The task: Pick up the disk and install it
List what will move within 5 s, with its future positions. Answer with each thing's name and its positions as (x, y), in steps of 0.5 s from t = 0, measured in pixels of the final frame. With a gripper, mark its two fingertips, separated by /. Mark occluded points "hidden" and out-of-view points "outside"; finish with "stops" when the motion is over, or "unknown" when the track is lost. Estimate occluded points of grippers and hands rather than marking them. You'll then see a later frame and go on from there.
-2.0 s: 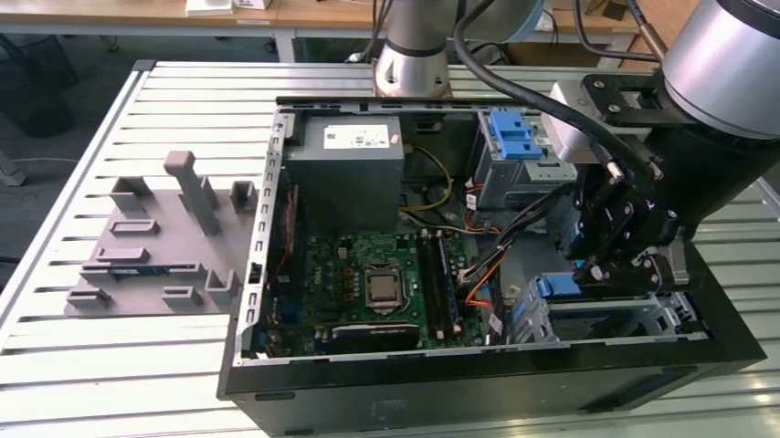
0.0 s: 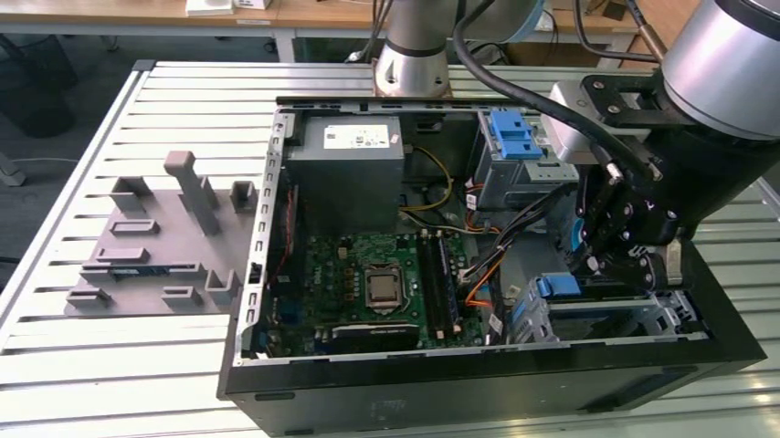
gripper: (581, 267)/(582, 268) (589, 267)/(589, 268) (610, 266)/(610, 266) (629, 263)/(629, 264) (640, 262)/(640, 262) (637, 255)/(637, 255) (632, 239)/(632, 239) (628, 225)/(629, 226) (628, 224)/(628, 224) (626, 225)/(626, 226) (621, 220)/(626, 230)

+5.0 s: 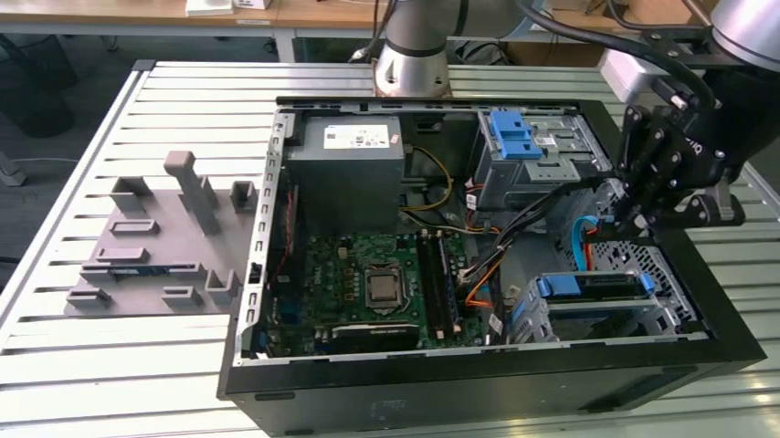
gripper: (621, 220)/(626, 230) (617, 219)/(624, 232) (615, 224)/(622, 236) (618, 228)/(620, 234) (614, 229)/(617, 234) (614, 236)/(617, 241) (615, 245)/(617, 250) (615, 247)/(618, 252) (618, 253)/(620, 258) (620, 260)/(623, 266) (621, 261)/(624, 266)

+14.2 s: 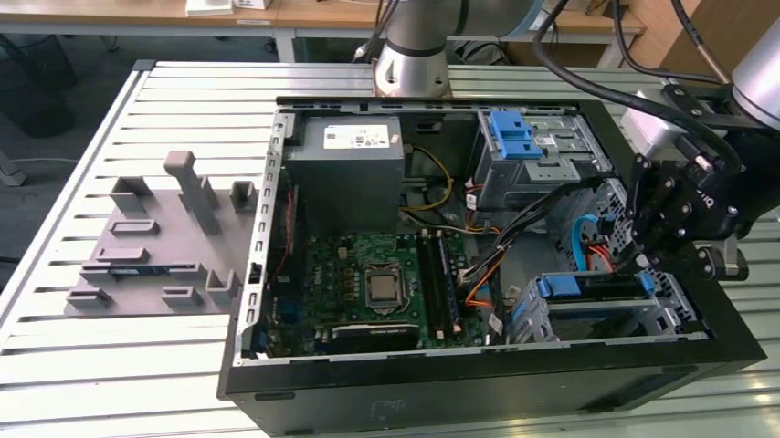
gripper: (627, 265)/(628, 268) (627, 266)/(628, 267) (628, 266)/(628, 266) (628, 266)/(628, 266) (623, 266)/(624, 267) (621, 266)/(622, 266) (619, 262)/(619, 262) (611, 260)/(611, 261) (613, 252)/(614, 252) (617, 240)/(617, 241) (617, 230)/(618, 231)

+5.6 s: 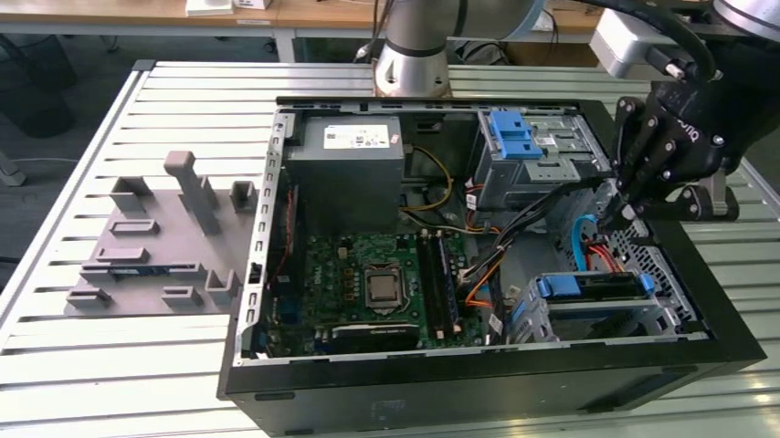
gripper: (613, 222)/(613, 222) (607, 213)/(611, 219) (603, 211)/(607, 219) (599, 212)/(606, 224) (598, 215)/(604, 228) (597, 221)/(601, 229) (597, 224)/(600, 230) (599, 226)/(601, 232) (599, 227)/(605, 239) (602, 233)/(606, 241) (605, 237)/(608, 242)

